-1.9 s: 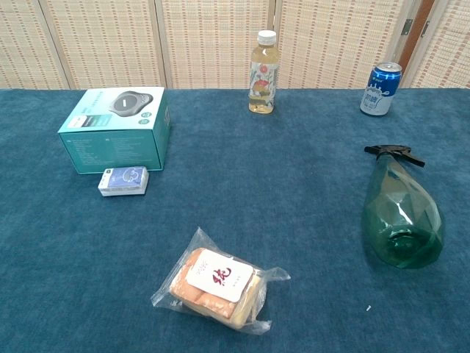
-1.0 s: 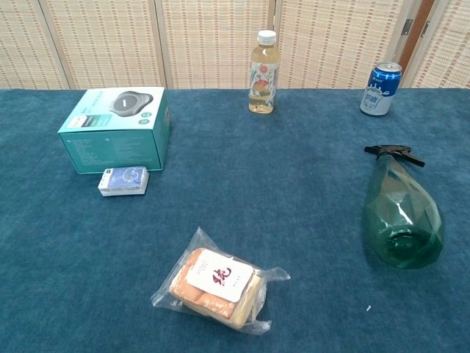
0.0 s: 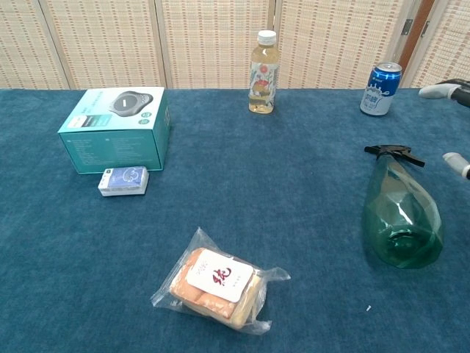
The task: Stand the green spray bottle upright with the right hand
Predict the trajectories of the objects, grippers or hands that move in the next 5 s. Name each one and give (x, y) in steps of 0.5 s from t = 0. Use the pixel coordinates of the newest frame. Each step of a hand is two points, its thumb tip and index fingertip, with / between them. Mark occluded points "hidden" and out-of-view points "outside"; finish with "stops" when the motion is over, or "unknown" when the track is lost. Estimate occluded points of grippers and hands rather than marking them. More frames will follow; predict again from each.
green spray bottle: (401, 211) (401, 211) (401, 211) (410, 202) (428, 176) (431, 175) stops
right robot hand: (445, 157)/(420, 93) (399, 168)/(377, 102) (360, 195)/(340, 133) (386, 213)/(363, 152) outside outside outside (457, 161)/(422, 101) (430, 181)/(400, 123) (402, 192)/(377, 137) (387, 188)/(366, 134)

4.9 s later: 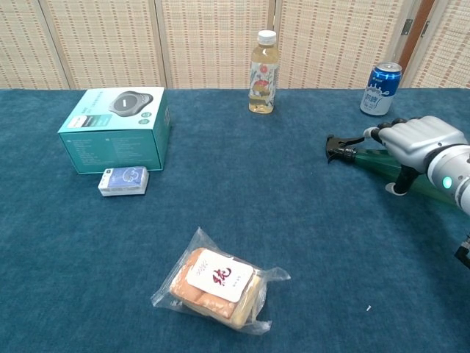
green spray bottle: (431, 174) (431, 174) (432, 174) (432, 175) (432, 176) (432, 176) (430, 178) (427, 169) (423, 159) (419, 140) (417, 121)
right robot hand: (388, 188)/(366, 134) (382, 188)/(367, 136) (381, 189)/(371, 139) (376, 187)/(366, 141) (361, 182)/(351, 140) (358, 182)/(350, 149) (354, 176)/(352, 157) (351, 161)/(349, 142) (349, 143)/(347, 124) (348, 115)/(348, 94) (350, 80)/(353, 57)

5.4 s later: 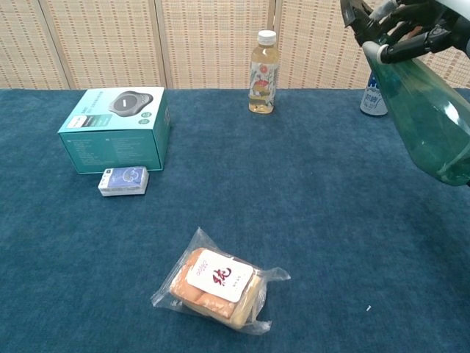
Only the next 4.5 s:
green spray bottle: (422, 104) (416, 99) (401, 109) (386, 125) (381, 133) (385, 137) (395, 139) (401, 140) stops
right robot hand: (366, 46)/(372, 18) (376, 21)/(386, 0) (395, 21)/(407, 1) (397, 40)/(410, 13) (397, 56)/(409, 28) (407, 65)/(420, 35) (423, 73)/(440, 39) (435, 81)/(456, 42) outside outside

